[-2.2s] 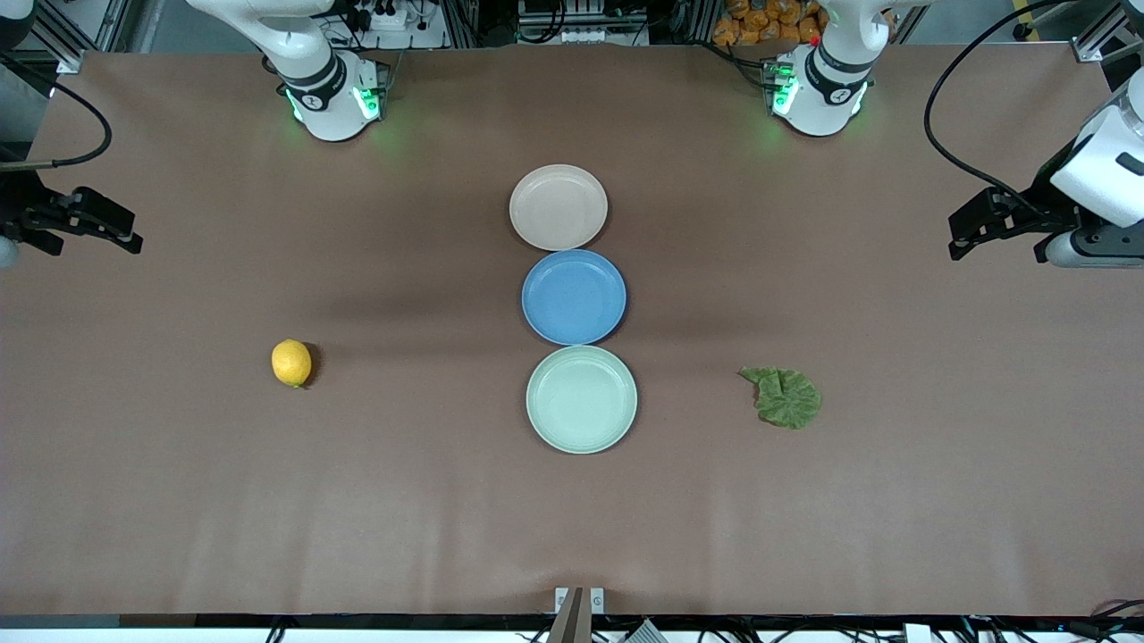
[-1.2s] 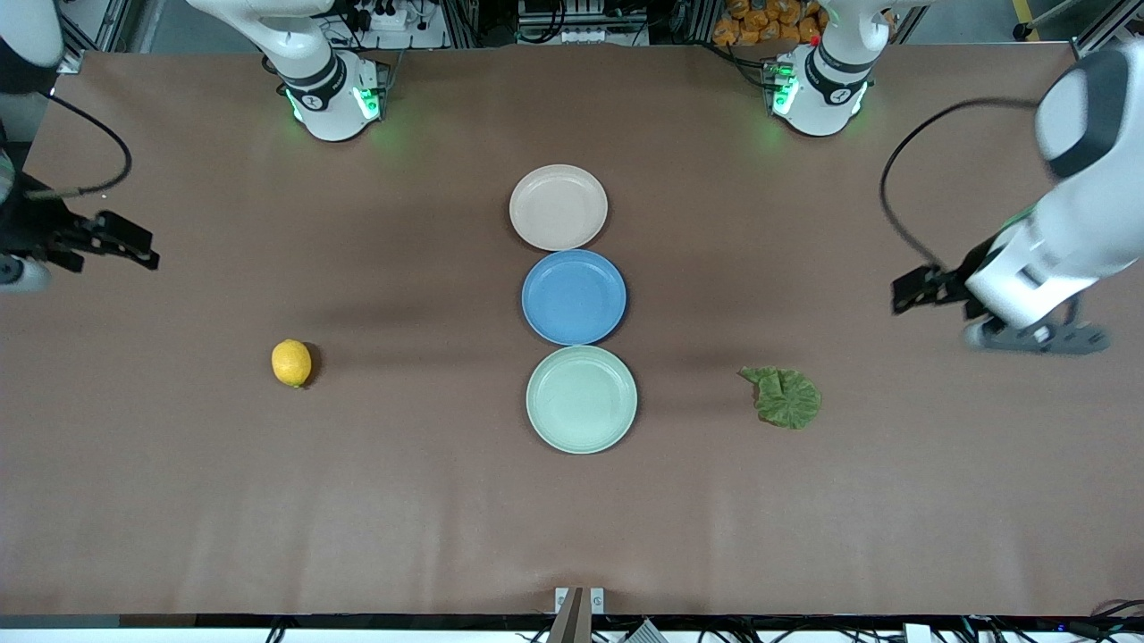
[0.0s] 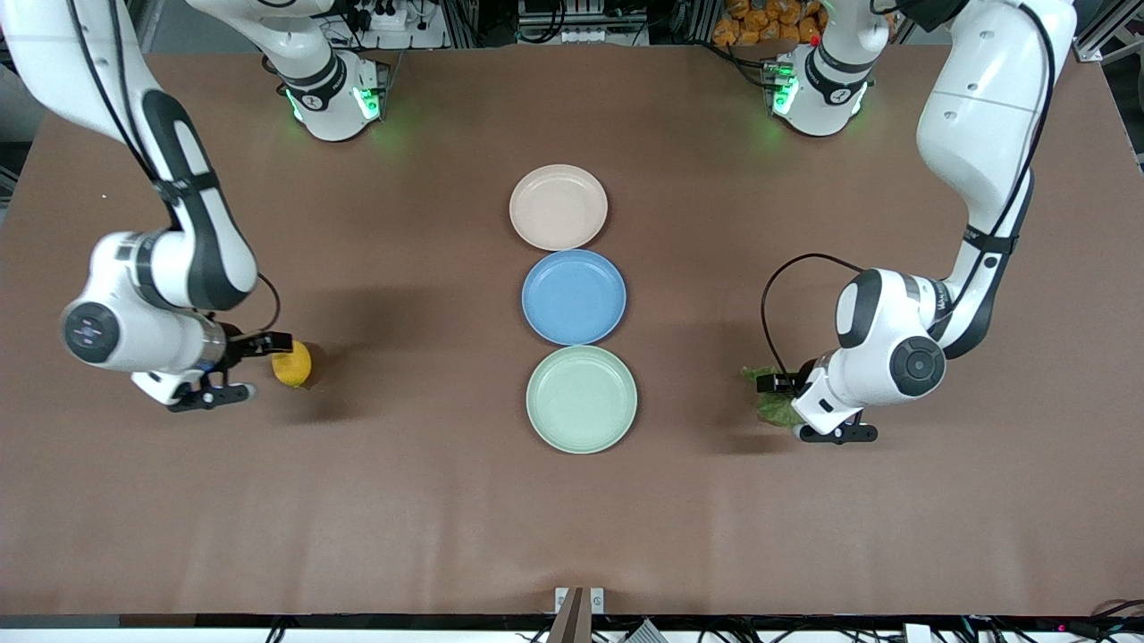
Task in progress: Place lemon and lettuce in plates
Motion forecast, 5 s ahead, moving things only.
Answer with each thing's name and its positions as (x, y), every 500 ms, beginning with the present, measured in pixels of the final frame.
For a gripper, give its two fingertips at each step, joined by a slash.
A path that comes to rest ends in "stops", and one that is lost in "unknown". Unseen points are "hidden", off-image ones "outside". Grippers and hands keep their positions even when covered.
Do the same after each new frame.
yellow lemon: (291, 363) (291, 363) (299, 360) (312, 354) (371, 327) (423, 296) (474, 259) (515, 231) (538, 212) (551, 210) (558, 211)
green lettuce leaf: (783, 397) (783, 397) (788, 398) (791, 400) (738, 402) (668, 404) (604, 403) (589, 402) stops
robot's left gripper: (763, 388)/(809, 388) (765, 390)/(795, 389) (781, 390)/(786, 390) (788, 393)/(790, 393) (749, 387)/(750, 387) (654, 397)/(656, 397) (590, 396)/(592, 396) (578, 390)/(599, 384) (617, 383)/(665, 370) (706, 389)/(762, 373) (828, 378)/(896, 369)
robot's right gripper: (239, 356)/(287, 348) (266, 366)/(312, 357) (285, 361)/(317, 355) (302, 353)/(333, 348) (361, 325)/(394, 325) (418, 292)/(451, 294) (459, 255)/(491, 258) (510, 219)/(542, 226) (527, 205)/(557, 213) (541, 201)/(571, 209) (537, 205)/(577, 219)

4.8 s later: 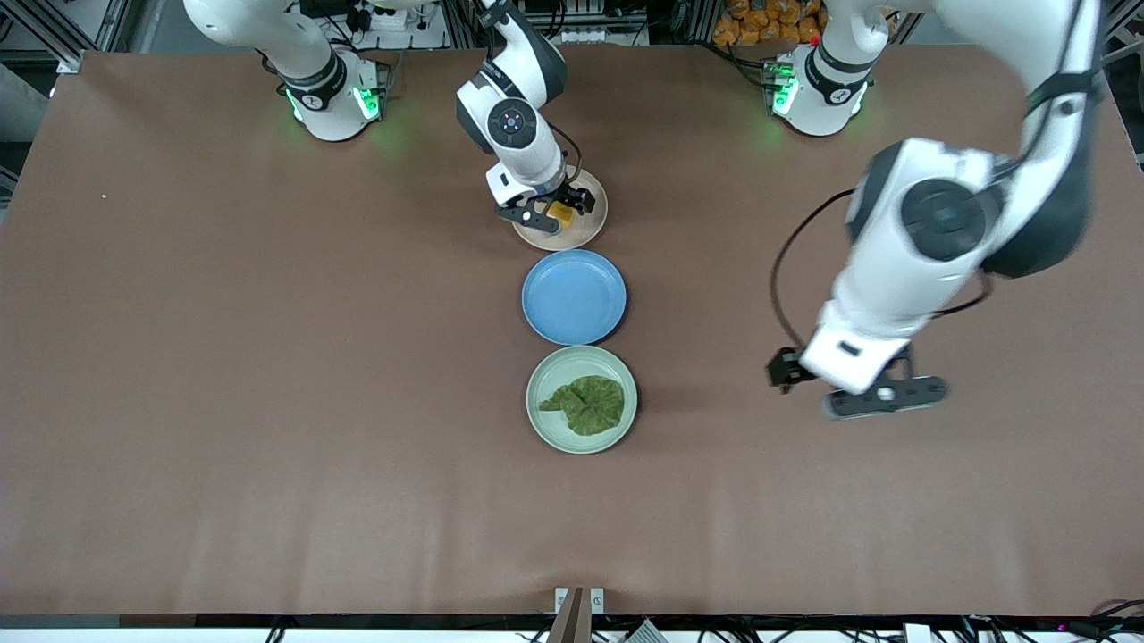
robot's left gripper: (783, 388)/(847, 378) (862, 356)/(933, 344) (881, 304)/(957, 291) (927, 278)/(1002, 265) (976, 267)/(1054, 256) (994, 257)/(1073, 247) (988, 243)/(1067, 234) stops
robot's right gripper: (542, 197)/(581, 209) (511, 237)/(552, 249) (443, 285)/(484, 295) (367, 320)/(409, 324) (297, 338)/(338, 335) (283, 336)/(324, 330) (245, 325)/(286, 314) (223, 342)/(267, 327) (197, 360)/(245, 342) (181, 370)/(231, 350) (151, 350)/(205, 330)

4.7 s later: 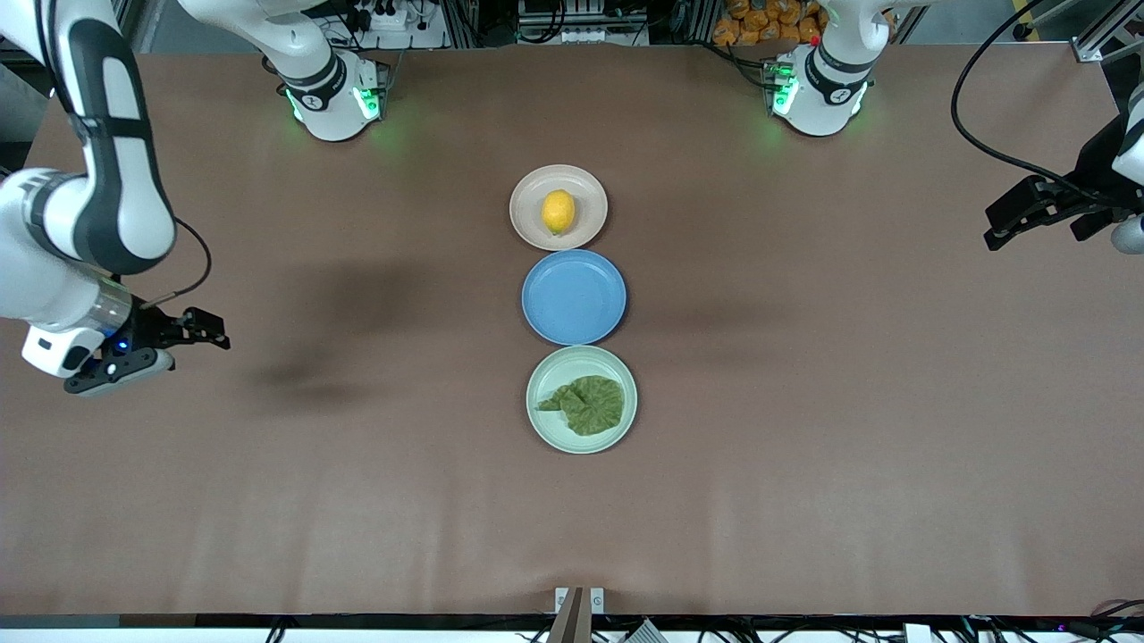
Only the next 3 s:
robot's right gripper: (175, 364)/(225, 345) (134, 340)/(191, 320) (119, 321)/(180, 305) (97, 300)/(163, 289) (37, 289)/(114, 278) (26, 276)/(104, 270) (34, 269)/(107, 267)

